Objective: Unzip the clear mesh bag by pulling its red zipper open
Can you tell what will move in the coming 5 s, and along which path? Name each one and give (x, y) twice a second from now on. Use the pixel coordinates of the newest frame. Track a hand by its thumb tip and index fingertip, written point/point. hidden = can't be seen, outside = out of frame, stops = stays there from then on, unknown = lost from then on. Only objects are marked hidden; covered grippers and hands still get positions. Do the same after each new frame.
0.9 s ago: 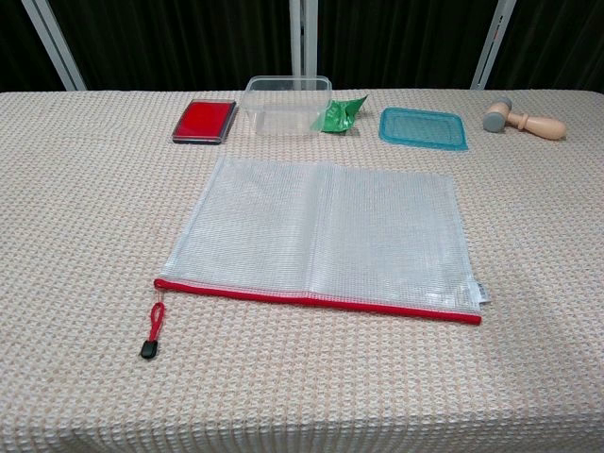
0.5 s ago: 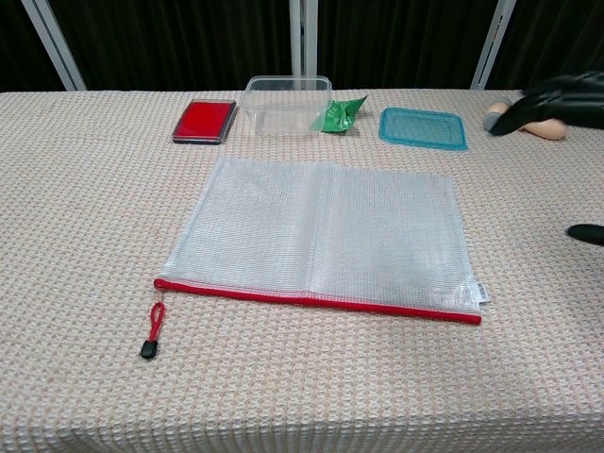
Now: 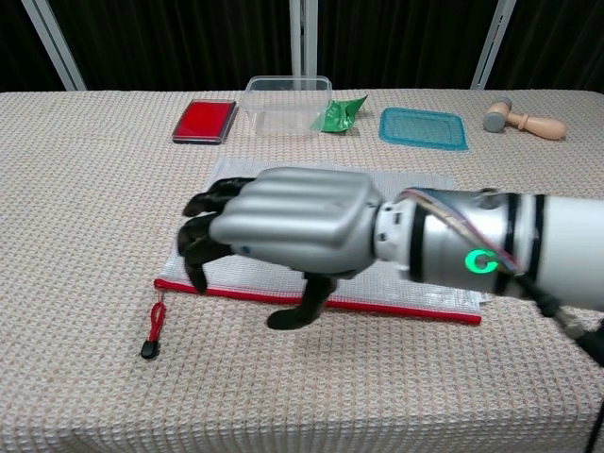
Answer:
clear mesh bag with red zipper: (326, 237) (326, 237) (326, 237) (326, 237) (326, 236) (332, 233) (340, 229) (344, 228) (344, 227) (343, 226) (340, 219)
left robot hand: outside outside outside outside outside (35, 201)/(79, 128) (99, 209)/(142, 149) (157, 223)/(195, 175) (192, 217)/(217, 185) (202, 212)/(209, 192) (197, 202)/(194, 189)
right robot hand: (269, 322)/(202, 290) (198, 320)/(157, 305) (162, 318)/(139, 313) (153, 312)/(142, 313) (146, 280)/(140, 285) (160, 212)/(154, 218) (174, 159)/(167, 166) (182, 136)/(176, 142) (184, 126)/(179, 134) (186, 128)/(180, 137) (206, 147)/(198, 155)

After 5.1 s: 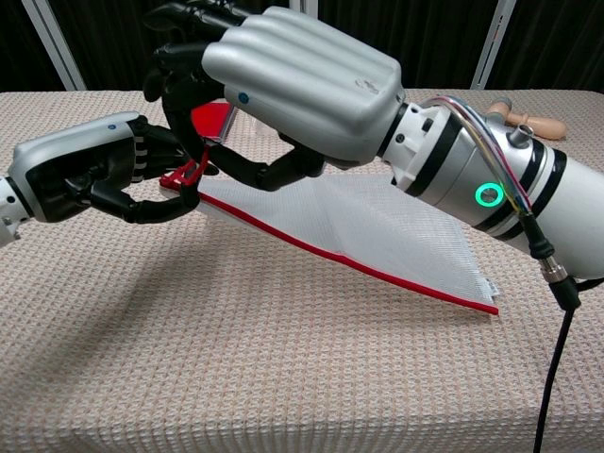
clear mesh bag with red zipper: (340, 218) (327, 216) (335, 210) (332, 210) (333, 214) (324, 205) (303, 188) (293, 168) (294, 166) (302, 193) (303, 218)
left robot hand: (196, 200)/(192, 189) (186, 190)/(181, 168) (181, 155)/(176, 138) (176, 147)/(173, 129) (174, 138)/(174, 121) (166, 118)/(165, 104) (150, 105)/(146, 95) (137, 111)/(132, 101) (139, 133)/(141, 122) (98, 161)/(119, 122) (24, 172)/(53, 92)
right robot hand: (210, 151)/(202, 159) (248, 170)/(236, 173) (233, 171)/(222, 174) (245, 161)/(232, 162) (263, 155)/(250, 158) (286, 165)/(273, 167) (356, 179)/(343, 181) (462, 191)/(449, 192) (523, 206)/(511, 207) (559, 203)/(535, 166) (602, 184)/(562, 93)

